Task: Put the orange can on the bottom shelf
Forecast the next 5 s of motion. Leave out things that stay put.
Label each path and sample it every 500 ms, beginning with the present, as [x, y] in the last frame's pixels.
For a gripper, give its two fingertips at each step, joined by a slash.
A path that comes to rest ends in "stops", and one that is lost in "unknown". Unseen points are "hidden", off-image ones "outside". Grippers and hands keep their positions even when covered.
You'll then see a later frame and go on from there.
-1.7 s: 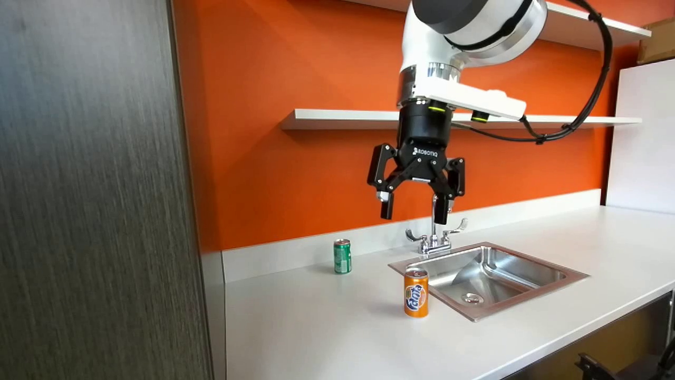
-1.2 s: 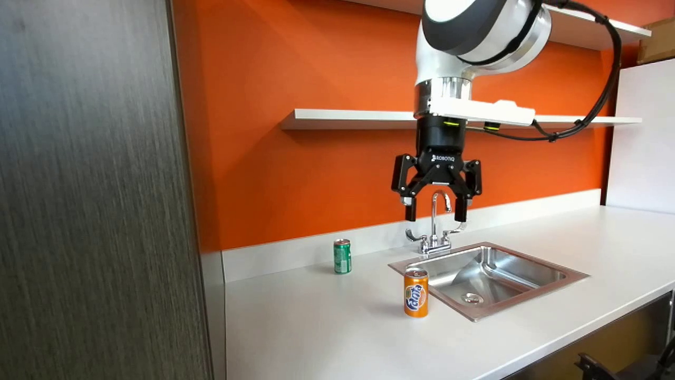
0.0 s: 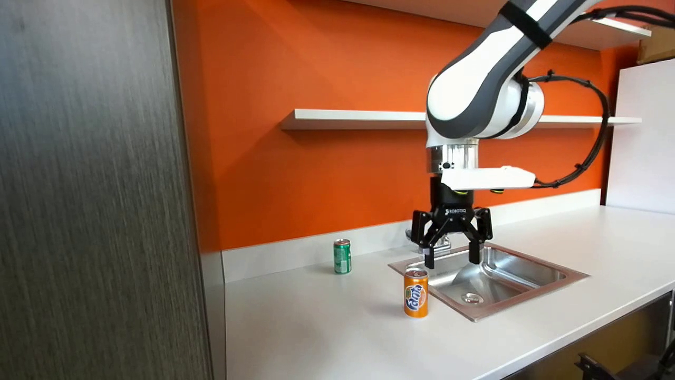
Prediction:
orange Fanta can: [416, 293] [416, 293] [416, 293] [416, 293] [416, 293] [415, 293] [415, 293] [414, 293] [410, 286] [406, 257] [402, 220]
gripper: [472, 261]/[433, 267] [461, 282]/[423, 287] [462, 310]/[424, 315] [453, 315]/[417, 318] [441, 305]/[406, 306] [437, 292]/[404, 292] [434, 289]/[401, 289] [425, 291]/[403, 290] [422, 287]/[399, 287] [420, 263]/[396, 263] [416, 221]/[390, 222]

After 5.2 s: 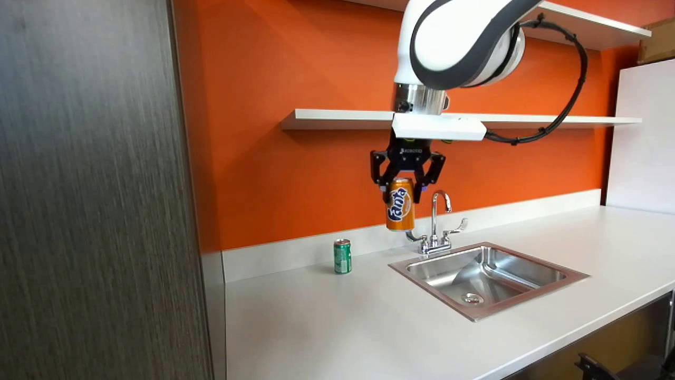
orange Fanta can: [400, 205] [404, 156] [416, 107] [390, 76] [373, 67] [362, 68] [356, 77] [350, 86] [347, 91] stops
gripper: [413, 201]/[387, 202] [419, 154]/[392, 153] [429, 105]/[404, 103] [401, 74]/[378, 71] [386, 65]/[364, 64] [371, 68]/[351, 66] [361, 79]/[341, 77] [358, 87]/[339, 86] [356, 92]/[337, 91] [358, 92]/[334, 89] [361, 84]/[332, 82]

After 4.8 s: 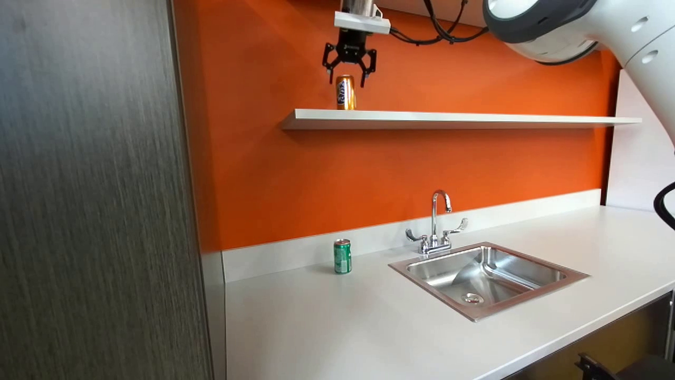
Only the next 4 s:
gripper: [361, 86]/[332, 84] [362, 81]/[332, 79] [363, 65]/[332, 62] [371, 58]/[338, 55] [386, 77]/[351, 73] [409, 120]/[374, 118] [432, 166]/[399, 165] [438, 181]/[407, 181] [447, 180]/[418, 182]

